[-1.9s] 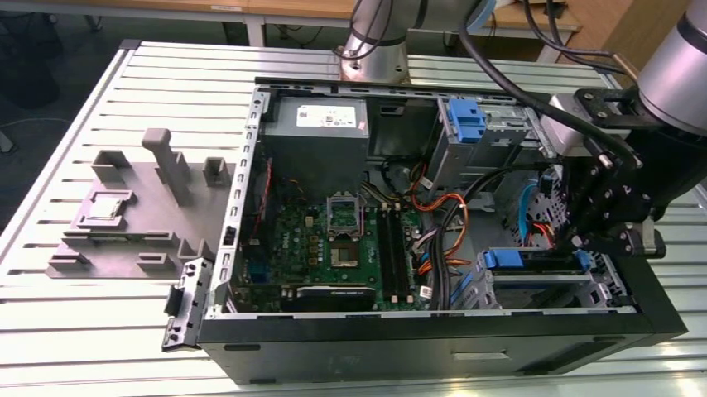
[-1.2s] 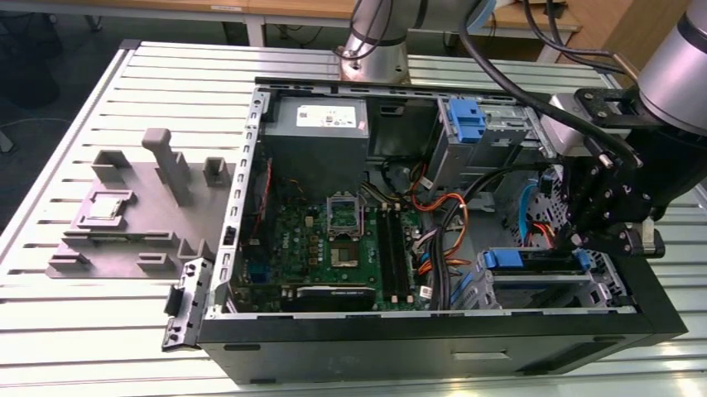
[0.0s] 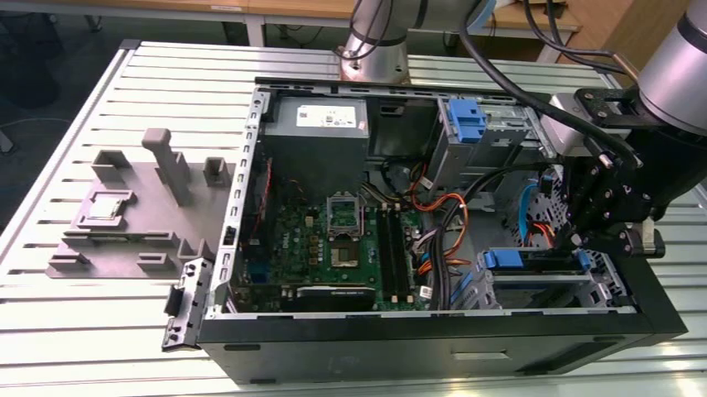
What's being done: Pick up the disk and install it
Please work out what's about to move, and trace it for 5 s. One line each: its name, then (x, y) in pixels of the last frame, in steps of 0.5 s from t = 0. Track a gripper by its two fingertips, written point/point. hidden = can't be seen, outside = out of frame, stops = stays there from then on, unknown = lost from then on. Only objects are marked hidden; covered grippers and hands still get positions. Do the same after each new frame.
gripper: (565, 244)/(565, 245) (558, 245)/(558, 245) (555, 245)/(555, 245) (559, 241)/(559, 241) (567, 233)/(567, 233) (570, 229)/(570, 229) (563, 229)/(563, 229) (562, 223)/(563, 223) (565, 212)/(565, 212) (563, 206)/(563, 206) (559, 198)/(559, 198)

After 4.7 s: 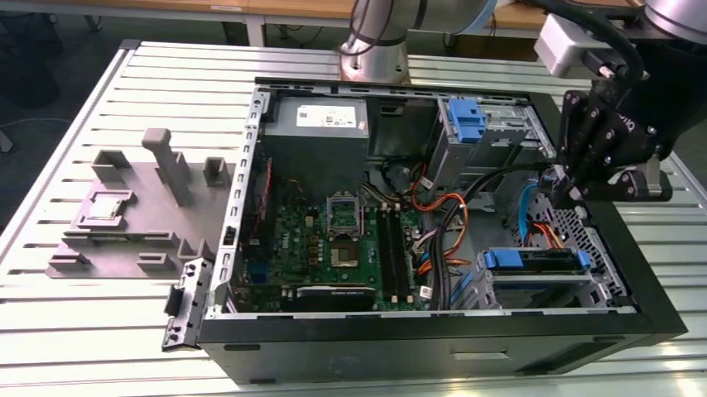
gripper: (561, 203)/(562, 203) (556, 194)/(557, 194) (550, 187)/(550, 188) (548, 182)/(548, 182) (547, 176)/(547, 176) (547, 174)/(547, 175) (545, 173)/(549, 182) (543, 176)/(548, 185) (543, 180)/(548, 189) (543, 185)/(548, 194) (543, 191)/(548, 200)

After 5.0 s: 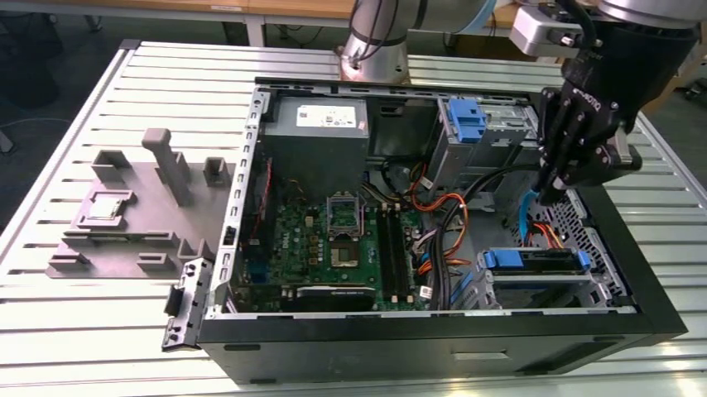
gripper: (543, 191)/(548, 200) (543, 195)/(550, 207) (542, 198)/(553, 215) (547, 208)/(555, 219) (548, 217)/(550, 221) (544, 221)/(547, 225) (541, 222)/(546, 230) (540, 225)/(543, 228) (534, 225)/(537, 228) (533, 223)/(537, 230) (531, 220)/(536, 228)

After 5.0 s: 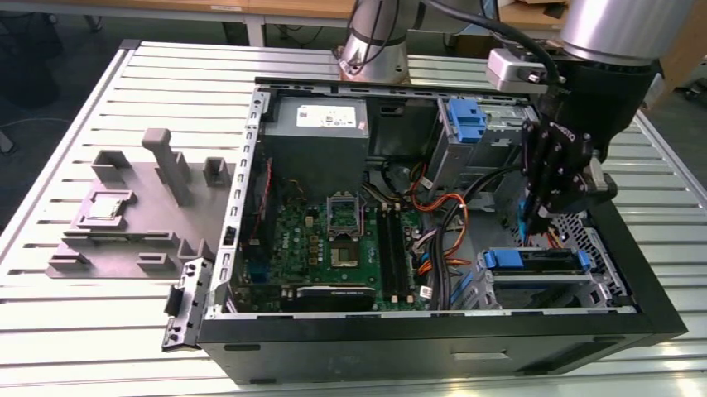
gripper: (531, 220)/(536, 228) (527, 215)/(532, 224) (526, 213)/(533, 226) (528, 217)/(531, 222) (528, 218)/(530, 221) (529, 218)/(531, 221) (528, 216)/(532, 223) (525, 213)/(532, 226) (525, 212)/(532, 225) (528, 206)/(535, 219) (529, 204)/(536, 216)

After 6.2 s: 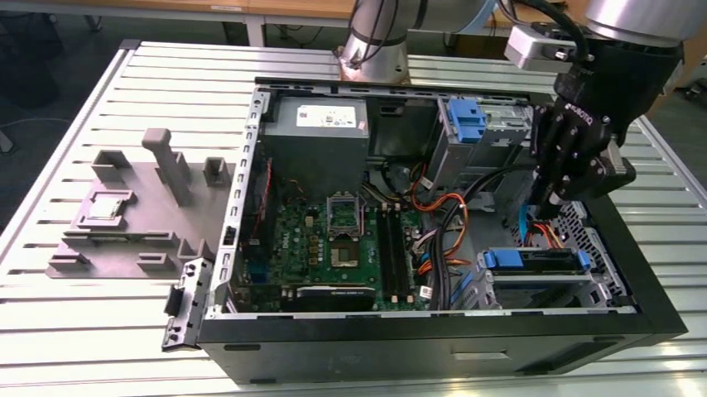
gripper: (537, 204)/(545, 216) (539, 208)/(547, 220) (543, 216)/(546, 219) (544, 219)/(547, 222) (544, 224)/(547, 228) (542, 226)/(545, 230) (543, 226)/(545, 230) (542, 229)/(545, 233) (542, 232)/(545, 236) stops

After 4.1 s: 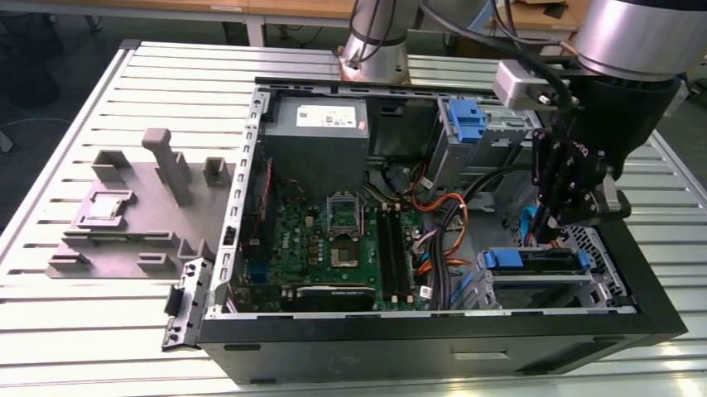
gripper: (542, 232)/(544, 236) (540, 233)/(542, 237) (541, 236)/(543, 241) (540, 236)/(542, 241) (542, 241)/(544, 246) (543, 242)/(545, 247) stops

